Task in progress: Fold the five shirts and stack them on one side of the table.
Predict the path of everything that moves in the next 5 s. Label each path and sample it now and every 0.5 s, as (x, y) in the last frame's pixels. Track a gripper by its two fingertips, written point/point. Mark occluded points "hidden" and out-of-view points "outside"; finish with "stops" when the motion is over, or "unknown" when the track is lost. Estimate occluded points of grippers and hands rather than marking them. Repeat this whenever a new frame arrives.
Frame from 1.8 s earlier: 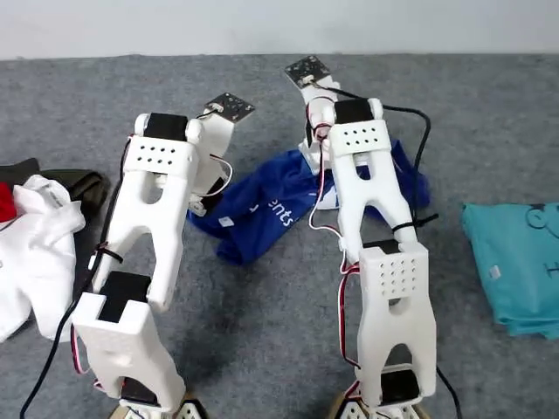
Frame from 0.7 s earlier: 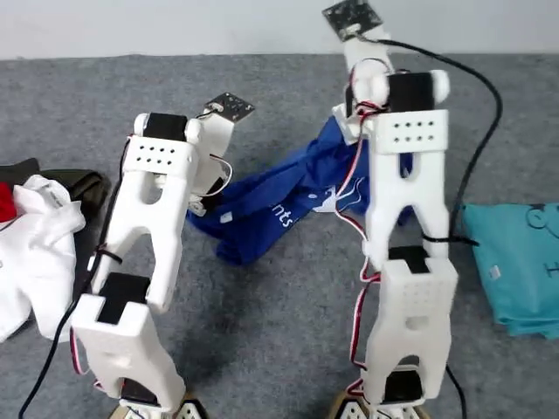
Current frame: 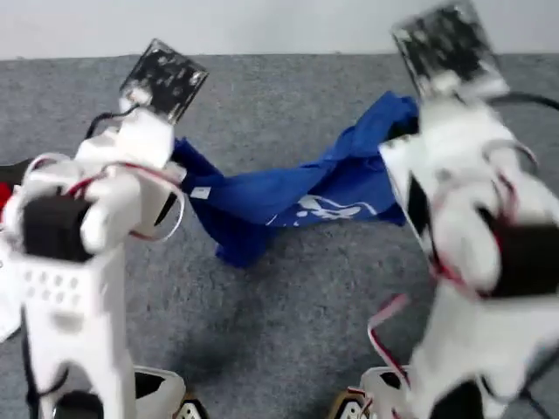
blue T-shirt: (307, 186) (312, 220) (313, 248) (310, 225) (275, 251) (276, 252) (276, 254) (276, 250) (277, 243) (290, 220) (302, 217)
left gripper: (178, 159)/(168, 153) (96, 177)/(78, 166) (55, 197)/(29, 187) (125, 163)/(108, 153) (173, 107)/(162, 102) (168, 129)/(158, 125) (163, 152)/(154, 148) (162, 161)/(152, 157) (162, 161)/(152, 157) (159, 143)/(148, 139) (142, 136)/(129, 130)
right gripper: (396, 128)/(413, 121) (480, 142)/(500, 142) (543, 166)/(557, 165) (476, 99)/(493, 98) (432, 57)/(467, 55) (360, 109)/(390, 103) (288, 161)/(314, 151) (268, 164)/(287, 155) (284, 134)/(293, 128) (342, 59)/(355, 54) (387, 47)/(401, 43)

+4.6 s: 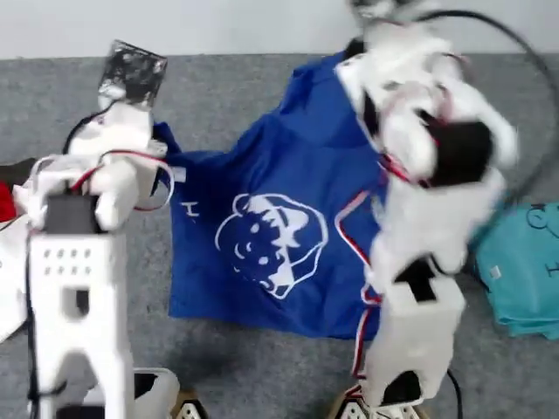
blue T-shirt: (293, 216) (304, 218) (316, 220) (328, 223) (310, 203) (293, 183) (293, 218) (288, 237) stops
left gripper: (158, 140)/(148, 135) (137, 135)/(125, 129) (117, 130)/(102, 123) (96, 125)/(79, 116) (130, 109)/(117, 103) (164, 93)/(155, 89) (169, 161)/(160, 155) (164, 186)/(156, 180) (162, 208)/(154, 202) (163, 220)/(151, 210) (163, 187)/(153, 180)
right gripper: (354, 44)/(367, 39) (395, 48)/(410, 45) (437, 53)/(453, 50) (479, 58)/(496, 55) (424, 41)/(438, 39) (369, 24)/(381, 23) (390, 122)/(402, 120) (389, 209)/(399, 206) (381, 263)/(391, 258) (379, 291)/(395, 282) (383, 242)/(404, 237)

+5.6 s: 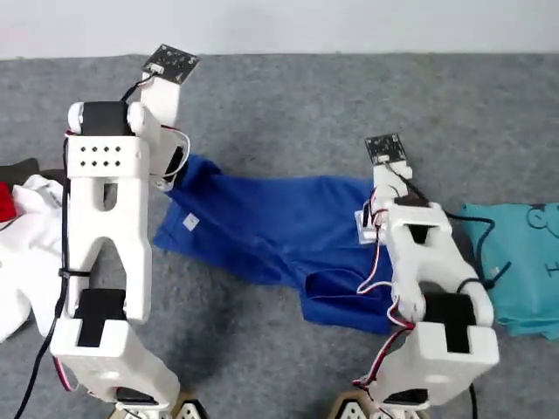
blue T-shirt: (290, 237) (299, 235) (316, 238) (332, 240) (337, 243) stops
left gripper: (176, 186)/(166, 178) (166, 182)/(155, 175) (158, 184)/(147, 178) (206, 186)/(194, 181) (242, 172)/(230, 167) (245, 166)/(233, 160) (253, 180)/(242, 173) (263, 199)/(253, 193) (265, 203)/(255, 197) stops
right gripper: (367, 245)/(390, 242) (386, 238)/(400, 237) (414, 241)/(424, 242) (437, 248)/(447, 251) (446, 252)/(457, 255) (437, 257)/(454, 260) (415, 280)/(434, 275) (389, 314)/(405, 296) (379, 323)/(394, 302) (386, 291)/(397, 276) (389, 269)/(399, 256)

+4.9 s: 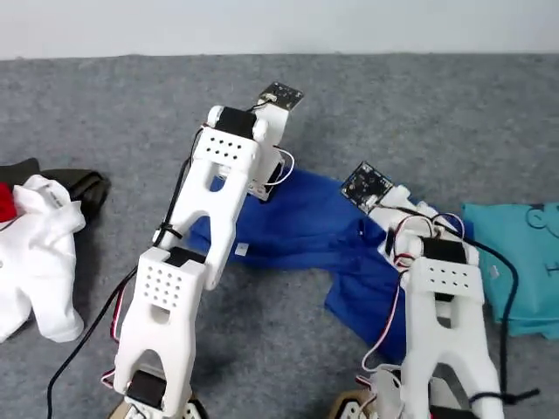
left gripper: (265, 203)/(255, 197) (265, 203)/(255, 197) (262, 216)/(253, 210) (260, 228)/(251, 223) stops
right gripper: (390, 259)/(399, 249) (382, 307)/(397, 287) (380, 290)/(393, 274) (379, 273)/(390, 260) (385, 261)/(398, 248) (379, 262)/(397, 247) (357, 272)/(377, 255) (345, 265)/(366, 250) (358, 300)/(373, 277) (367, 340)/(376, 309) (365, 360)/(373, 327)

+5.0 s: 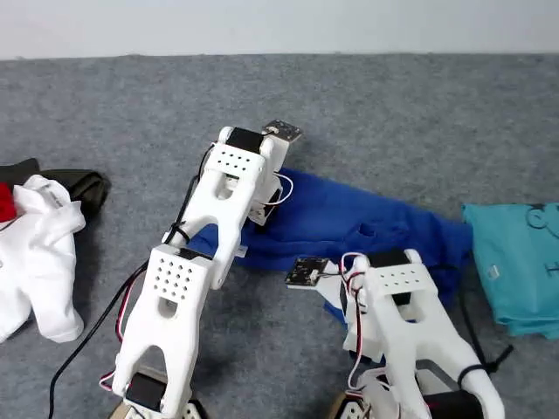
blue T-shirt: (337, 244) (337, 244) (337, 241) (335, 237) (332, 230) (330, 224) (328, 220) (329, 222) (329, 226) stops
left gripper: (259, 231)/(251, 226) (259, 231)/(251, 226) (259, 231)/(251, 226) (259, 231)/(251, 226) (259, 231)/(251, 226) (259, 231)/(251, 226) (259, 231)/(251, 226) (259, 231)/(251, 226) (258, 229)/(249, 224) (254, 220)/(240, 213) (235, 219)/(209, 210)
right gripper: (365, 360)/(373, 327) (362, 349)/(369, 338) (364, 327)/(370, 317) (369, 303)/(375, 293) (378, 274)/(385, 265) (387, 248)/(395, 240) (390, 239)/(398, 231) (378, 251)/(388, 242) (377, 267)/(391, 253) (390, 269)/(409, 255) (397, 274)/(419, 260)

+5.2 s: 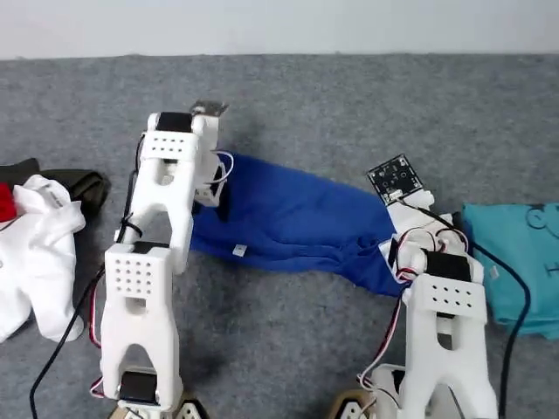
blue T-shirt: (330, 230) (330, 230) (336, 231) (356, 235) (384, 238) (404, 240) (406, 243) (407, 247) (408, 251) (405, 257) (405, 257)
left gripper: (224, 221)/(191, 210) (223, 228)/(191, 219) (224, 230)/(210, 225) (270, 223)/(261, 217) (346, 217)/(338, 210) (413, 221)/(406, 212) (451, 241)/(444, 230) (464, 243)/(452, 226) (476, 245)/(460, 222) (409, 162)/(391, 145) (404, 154)/(387, 138)
right gripper: (398, 277)/(420, 264) (398, 277)/(420, 264) (398, 278)/(420, 265) (416, 277)/(438, 271) (458, 282)/(480, 285) (501, 292)/(522, 300) (517, 299)/(537, 309) (523, 303)/(543, 314) (530, 307)/(548, 319) (448, 276)/(471, 278) (425, 293)/(447, 294)

